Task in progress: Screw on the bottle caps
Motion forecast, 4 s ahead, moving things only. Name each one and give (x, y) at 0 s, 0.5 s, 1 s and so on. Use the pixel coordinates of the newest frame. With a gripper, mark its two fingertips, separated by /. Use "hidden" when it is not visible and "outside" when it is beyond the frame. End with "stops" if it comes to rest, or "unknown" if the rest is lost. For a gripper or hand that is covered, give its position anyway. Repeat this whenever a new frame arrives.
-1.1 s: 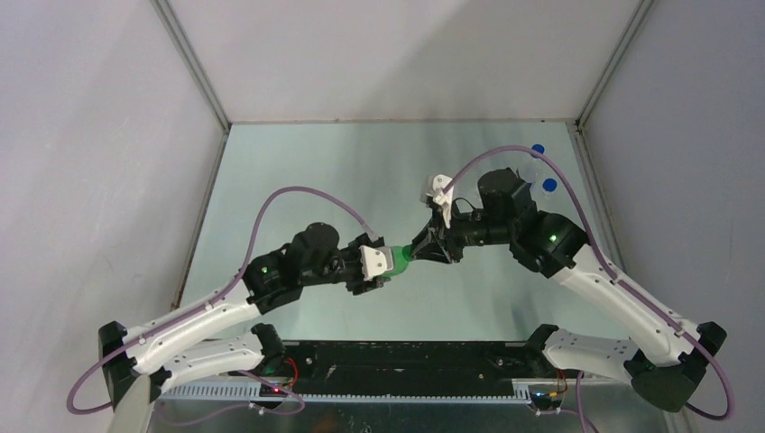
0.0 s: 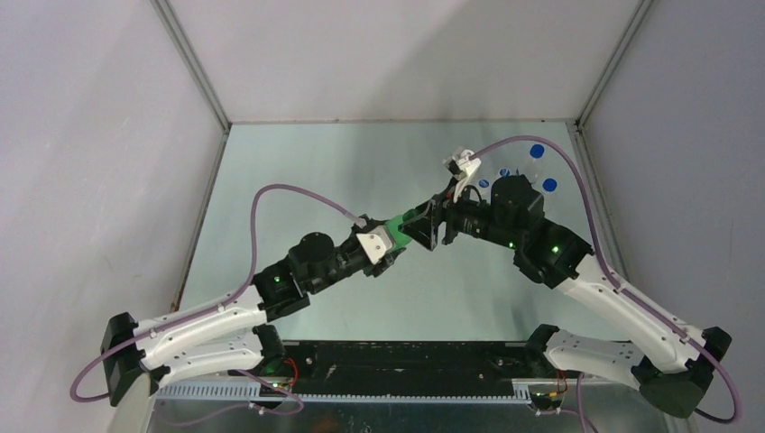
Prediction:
green plastic bottle: (398, 232) (433, 233) (474, 234) (501, 233) stops
robot's left gripper: (393, 225)/(406, 247) (385, 216)/(407, 250) (325, 199)/(358, 223) (293, 207)/(329, 224) (293, 210)/(330, 226) (294, 209)/(330, 225) (293, 208)/(330, 224) (258, 195)/(301, 211) (220, 216)/(266, 229)
robot's right gripper: (400, 224)/(415, 209) (407, 222)/(414, 215) (466, 225)/(476, 219) (504, 222)/(515, 220) (506, 216)/(516, 216) (501, 220)/(514, 220) (498, 220)/(527, 220) (542, 209)/(587, 211) (594, 238)/(642, 251)

